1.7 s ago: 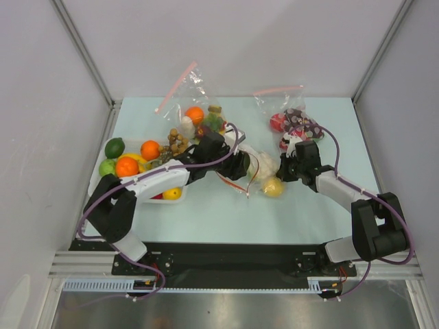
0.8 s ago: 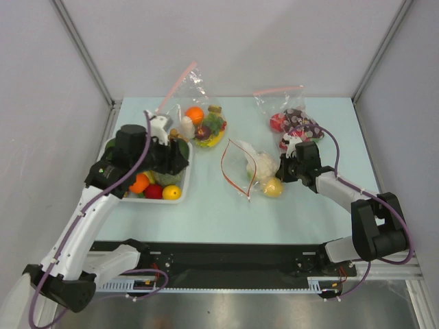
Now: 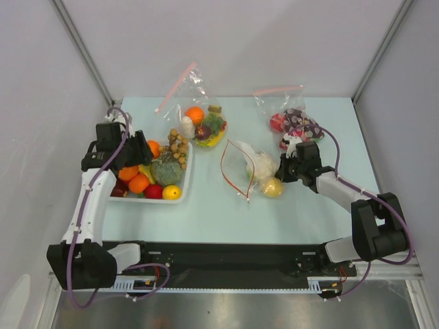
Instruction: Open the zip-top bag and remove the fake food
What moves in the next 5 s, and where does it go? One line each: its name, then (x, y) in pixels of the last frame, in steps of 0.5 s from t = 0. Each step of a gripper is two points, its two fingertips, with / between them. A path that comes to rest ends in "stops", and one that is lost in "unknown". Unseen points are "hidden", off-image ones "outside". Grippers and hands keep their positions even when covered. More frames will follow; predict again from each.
clear zip-top bag with red seal: (252, 171) (251, 172) (250, 172) (250, 172) (250, 172) (250, 172) (250, 172) (252, 175) (254, 178) stops
robot's left gripper: (139, 159)/(152, 155) (139, 160)/(152, 156) (135, 159)/(153, 153) (132, 159)/(152, 152) (124, 158)/(146, 151) (166, 143)/(187, 145) (225, 162)/(238, 169) (230, 179)/(240, 185) (246, 182)/(255, 189) (252, 187)/(257, 191) (250, 191)/(250, 191)

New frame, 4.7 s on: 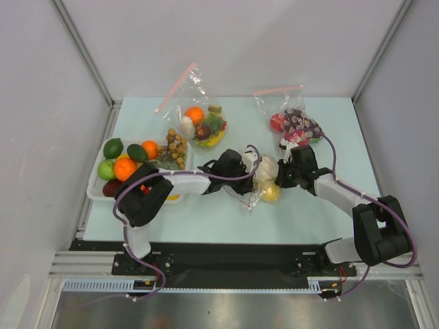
round yellow pear: (270, 192) (270, 193) (270, 193) (270, 194) (270, 194) (257, 188) (251, 180) (245, 177) (227, 176) (167, 169) (117, 169)
white cauliflower with green leaves: (265, 169) (262, 171) (263, 171) (264, 171) (264, 171) (258, 169) (256, 169) (256, 176) (256, 179) stops
robot's left gripper: (254, 190)/(254, 190) (247, 188)/(247, 188) (250, 188)/(255, 193) (253, 184)/(260, 190) (256, 187)/(256, 187) (246, 183)/(246, 183) (243, 176)/(243, 176) (239, 169)/(239, 169) (225, 168)/(225, 168) (157, 161)/(157, 161) (111, 163)/(111, 163)

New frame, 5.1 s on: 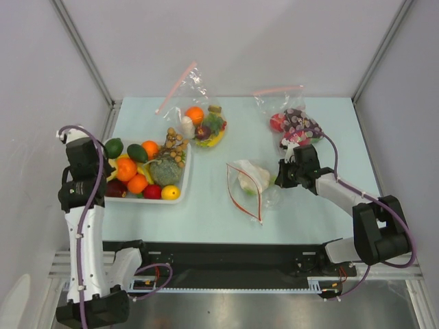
round yellow pear: (106, 170) (106, 180) (109, 184) (111, 186) (112, 186) hidden (110, 186) stops
robot's left gripper: (100, 166)/(100, 166) (103, 179)/(103, 179) (103, 176)/(103, 176) (94, 183)/(114, 173) (94, 165)/(115, 156) (191, 148)/(210, 154) (237, 166)/(249, 174) (241, 181)/(250, 188) (243, 185)/(254, 194) (243, 189)/(252, 196) (250, 190)/(250, 190)

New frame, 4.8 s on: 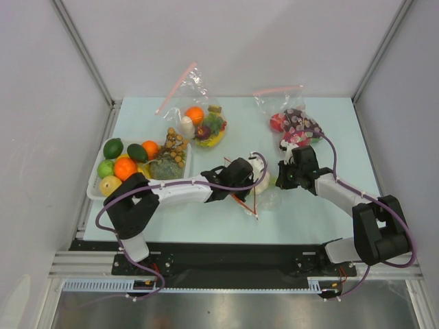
clear zip-top bag with red seal: (254, 188) (256, 190) (261, 190) (266, 185) (269, 177) (261, 186) (256, 191) (256, 190) (255, 190) stops
white cauliflower with green leaves: (256, 180) (254, 184) (255, 186) (264, 179) (275, 166) (279, 156) (258, 149) (211, 159) (180, 169) (171, 173) (166, 178)
robot's left gripper: (248, 192)/(249, 192) (252, 181)/(252, 181) (252, 181)/(252, 181) (254, 176)/(254, 176) (258, 159)/(258, 159) (273, 147)/(273, 147) (236, 126)/(236, 126) (186, 147)/(186, 147) (171, 161)/(171, 161) (157, 167)/(157, 167) (152, 170)/(152, 170)
robot's right gripper: (277, 184)/(277, 184) (278, 184)/(278, 184) (282, 180)/(282, 180) (281, 178)/(281, 178) (280, 180)/(280, 180) (280, 175)/(280, 175) (284, 174)/(284, 174) (284, 175)/(284, 175) (282, 176)/(282, 176) (279, 176)/(279, 176) (277, 175)/(277, 175)

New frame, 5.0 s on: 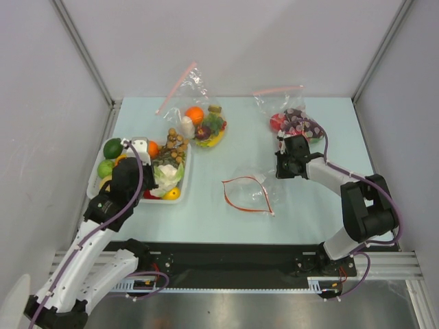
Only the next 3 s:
robot's left gripper: (152, 170)/(152, 170) (142, 170)/(154, 170) (136, 163)/(160, 162) (134, 158)/(161, 157) (138, 152)/(164, 152) stops
robot's right gripper: (277, 175)/(277, 175) (277, 176)/(277, 176) (277, 175)/(277, 175) (277, 176)/(277, 176) (274, 165)/(293, 164) (289, 149)/(313, 149) (291, 149)/(315, 148)

